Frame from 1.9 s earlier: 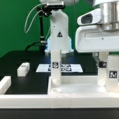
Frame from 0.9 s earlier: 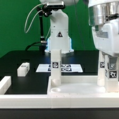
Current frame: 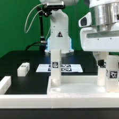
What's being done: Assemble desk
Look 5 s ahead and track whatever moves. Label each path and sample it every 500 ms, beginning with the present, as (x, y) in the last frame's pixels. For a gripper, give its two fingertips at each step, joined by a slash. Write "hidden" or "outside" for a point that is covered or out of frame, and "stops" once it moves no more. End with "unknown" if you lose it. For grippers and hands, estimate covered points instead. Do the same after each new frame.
white desk leg: (112, 74) (112, 74) (112, 74) (111, 74) (111, 74) (110, 74) stops
gripper: (102, 66)/outside (104, 68)/outside (108, 68)/outside (109, 66)/(116, 68) (112, 67)/(114, 69) (112, 67)/(112, 70) (106, 56)/(108, 60) (100, 50)/(102, 52) (92, 51)/(96, 52) (53, 43)/(61, 41) (48, 45)/(64, 41)

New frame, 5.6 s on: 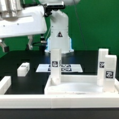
white desk leg: (24, 69) (24, 69) (24, 69) (24, 69) (24, 69) (24, 69) (23, 69) (24, 63) (24, 52) (24, 51) (26, 45)
gripper: (8, 52)/(27, 50) (10, 56)/(28, 55) (11, 62)/(29, 60) (15, 64)/(31, 62) (12, 65)/(28, 64) (13, 71)/(29, 71) (17, 70)/(25, 70) (18, 70)/(25, 70) (20, 53)/(27, 53) (16, 56)/(23, 56) (17, 37)/(26, 38)

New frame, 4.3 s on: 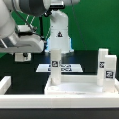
white desk leg: (23, 57) (27, 43) (25, 48) (40, 52) (46, 57) (53, 64) (54, 68) (53, 70) (54, 71) stops
gripper: (17, 56)/(24, 56) (20, 39)/(29, 39) (18, 38)/(27, 38) (37, 38)/(48, 38) (42, 41)/(52, 41) (50, 49)/(60, 50) (50, 54)/(60, 55) (49, 57)/(59, 58) (45, 57)/(64, 58) (43, 57)/(65, 59) (41, 53)/(64, 52)

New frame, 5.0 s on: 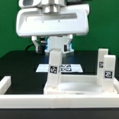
white desk leg: (109, 74) (109, 74) (109, 74) (110, 73) (112, 72) stops
white desk leg: (54, 71) (54, 71) (54, 71) (56, 72) (56, 73) (57, 73) stops
white desk top: (81, 86) (81, 86) (81, 86) (83, 85) (84, 85) stops
gripper: (41, 53)/(64, 52) (41, 55)/(64, 53) (43, 62)/(62, 62) (48, 62)/(57, 63) (51, 64)/(56, 66) (53, 65)/(55, 66) (49, 64)/(67, 66) (46, 64)/(69, 63) (53, 64)/(63, 63) (53, 64)/(62, 65) (60, 63)/(64, 66)

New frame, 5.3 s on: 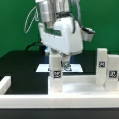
gripper: (59, 64)/(64, 66) (48, 65)/(69, 66) (45, 68)/(68, 65) (51, 67)/(61, 67) (53, 67)/(61, 68) (58, 67)/(59, 69) (58, 66)/(60, 70) (50, 68)/(68, 69) (48, 69)/(72, 68) (52, 69)/(62, 69) (51, 68)/(59, 69)

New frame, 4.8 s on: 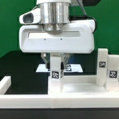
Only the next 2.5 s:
gripper: (51, 68)/(61, 69) (53, 68)/(57, 70) (55, 67)/(55, 70) (55, 67)/(51, 70) (57, 66)/(50, 71) (64, 44)/(56, 46)

